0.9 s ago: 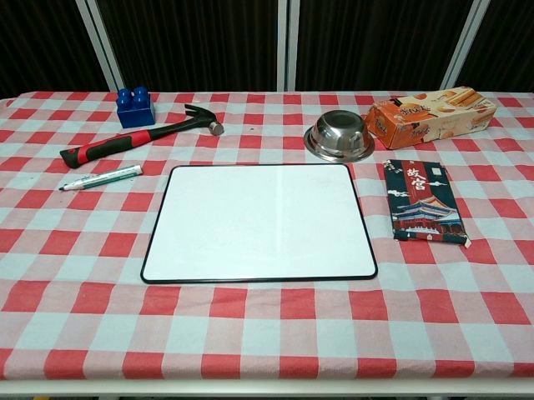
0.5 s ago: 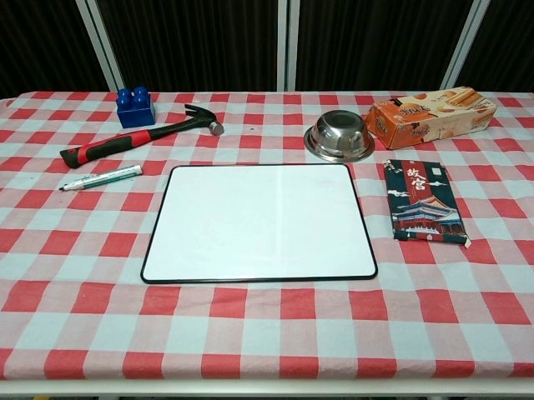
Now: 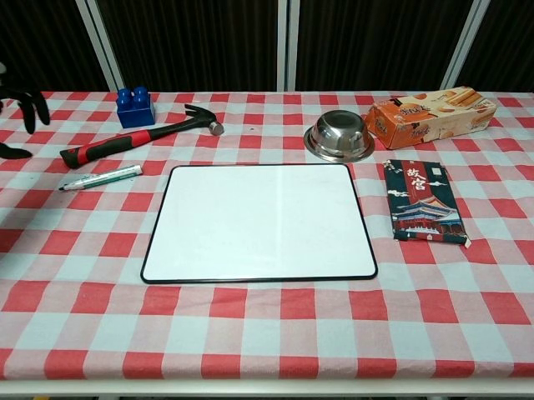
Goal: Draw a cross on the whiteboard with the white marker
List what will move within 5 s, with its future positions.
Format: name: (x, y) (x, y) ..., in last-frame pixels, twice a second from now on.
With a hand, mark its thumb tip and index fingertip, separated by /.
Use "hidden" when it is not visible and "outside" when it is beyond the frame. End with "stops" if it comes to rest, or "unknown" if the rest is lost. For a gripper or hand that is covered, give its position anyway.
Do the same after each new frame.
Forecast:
white and green marker: (102, 178) (102, 178) (102, 178) (102, 180) (110, 177) (166, 166) (189, 167) (209, 177) (245, 176) (236, 171) (219, 173)
black five-fingered robot hand: (32, 155)/(48, 123) (83, 170)/(93, 147) (113, 183)/(120, 163) (116, 187)/(120, 170) (121, 183)/(122, 167) (176, 172)/(169, 159) (196, 172)/(185, 161) (217, 183)/(207, 173) (253, 181)/(243, 171) (244, 176)/(233, 166) (228, 177)/(217, 168)

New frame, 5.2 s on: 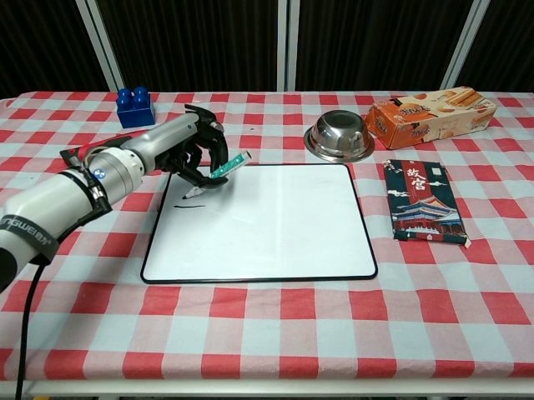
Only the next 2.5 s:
white and green marker: (218, 176) (228, 189) (216, 176) (199, 173) (113, 157) (99, 184)
black five-fingered robot hand: (227, 180)/(216, 171) (237, 195)/(227, 183) (226, 181)/(216, 170) (208, 179)/(199, 168) (124, 167)/(119, 152) (101, 183)/(127, 136)

